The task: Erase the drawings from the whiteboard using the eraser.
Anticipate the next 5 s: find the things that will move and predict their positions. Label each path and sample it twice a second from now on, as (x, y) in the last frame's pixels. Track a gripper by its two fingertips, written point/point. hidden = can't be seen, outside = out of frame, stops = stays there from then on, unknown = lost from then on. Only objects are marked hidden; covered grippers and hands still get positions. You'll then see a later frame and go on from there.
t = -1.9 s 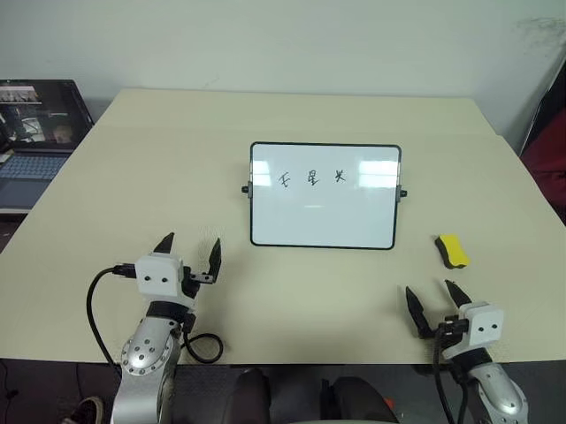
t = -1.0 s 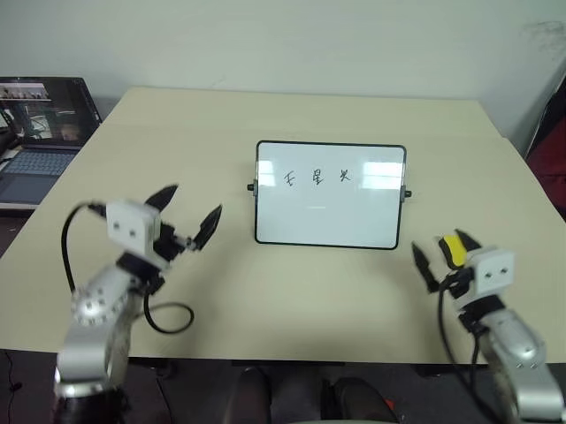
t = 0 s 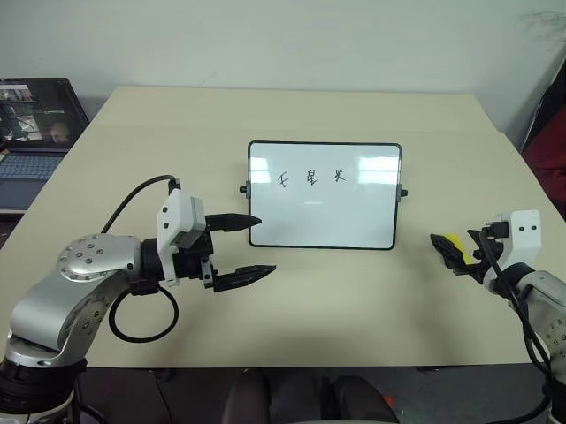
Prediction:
yellow and black eraser: (452, 251) (452, 251) (452, 251) (452, 251) (454, 249) (452, 241) (391, 238) (352, 201) (308, 172) (286, 166) (279, 173)
left gripper: (262, 221)/(276, 267) (268, 226)/(281, 273) (275, 230)/(287, 280) (279, 233)/(291, 284) (285, 232)/(298, 284) (264, 217)/(287, 259) (203, 207)/(239, 232) (179, 196)/(217, 218) (176, 196)/(212, 219) (182, 200)/(216, 224) (190, 203)/(223, 228)
right gripper: (431, 234)/(468, 231) (433, 236)/(468, 233) (436, 239)/(469, 235) (438, 240)/(466, 237) (441, 242)/(462, 239) (435, 231)/(459, 230) (370, 229)/(395, 224) (330, 194)/(356, 186) (290, 169)/(314, 161) (272, 166)/(295, 157) (267, 175)/(289, 166)

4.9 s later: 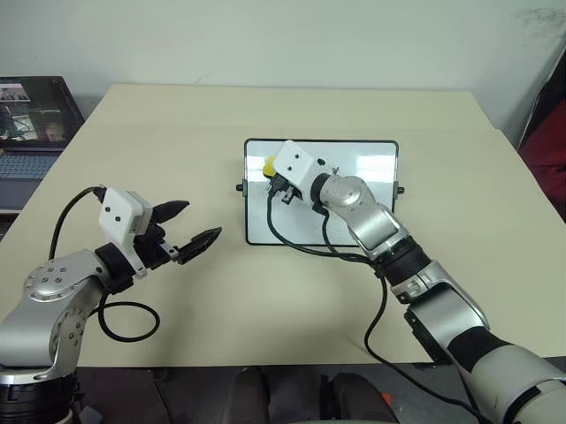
yellow and black eraser: (279, 173) (278, 174) (276, 176) (277, 182) (299, 208) (343, 237) (352, 221) (324, 173) (313, 169) (303, 183) (300, 166)
left gripper: (189, 203)/(222, 228) (194, 202)/(226, 228) (198, 201)/(229, 227) (203, 201)/(233, 227) (206, 200)/(235, 228) (211, 198)/(240, 226) (218, 194)/(246, 223) (223, 193)/(250, 223) (224, 195)/(251, 225) stops
right gripper: (267, 175)/(289, 165) (265, 177)/(287, 167) (264, 178)/(286, 169) (265, 185)/(287, 175) (284, 208)/(306, 198) (322, 232)/(346, 223) (332, 217)/(356, 210) (306, 172)/(330, 163) (298, 169)/(321, 160) (290, 185)/(312, 175) (285, 167)/(308, 158)

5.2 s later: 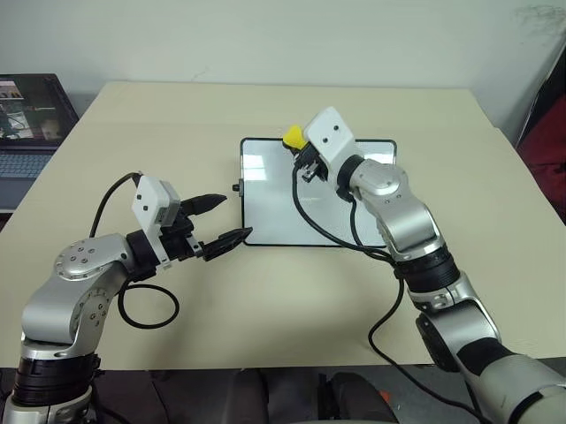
yellow and black eraser: (300, 143) (288, 192) (307, 210) (361, 233) (372, 222) (354, 164) (349, 152) (349, 151) (354, 161) (324, 198) (360, 163)
left gripper: (226, 197)/(253, 228) (228, 197)/(254, 228) (231, 197)/(257, 228) (238, 196)/(263, 228) (248, 200)/(271, 233) (256, 201)/(276, 235) (258, 199)/(278, 234) (258, 199)/(278, 235) (258, 200)/(279, 236) (258, 201)/(279, 236) (261, 203)/(281, 240)
right gripper: (284, 144)/(308, 134) (276, 193)/(298, 184) (291, 208)/(314, 199) (341, 228)/(364, 219) (353, 216)/(376, 208) (338, 163)/(361, 155) (334, 152)/(357, 143) (334, 152)/(357, 142) (341, 163)/(363, 153) (311, 199)/(333, 190) (342, 161)/(367, 152)

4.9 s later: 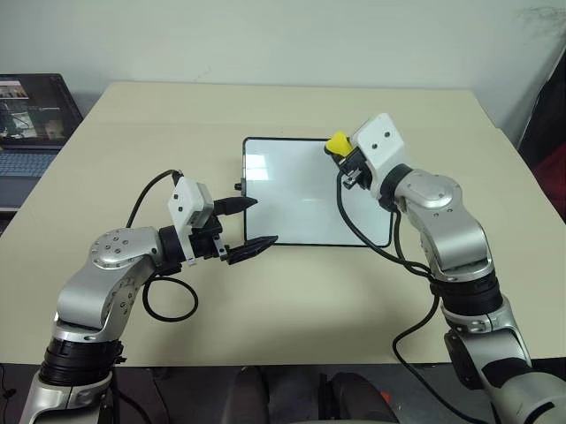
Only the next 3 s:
yellow and black eraser: (343, 151) (425, 212) (435, 246) (438, 250) stops
left gripper: (258, 201)/(279, 237) (273, 210)/(291, 251) (304, 219)/(314, 266) (313, 231)/(318, 283) (300, 229)/(308, 276) (223, 223)/(254, 247) (152, 234)/(200, 239)
right gripper: (325, 150)/(350, 140) (407, 205)/(433, 201) (422, 242)/(444, 235) (424, 246)/(449, 239) (418, 244)/(452, 236) (392, 251)/(430, 241) (374, 267)/(413, 257)

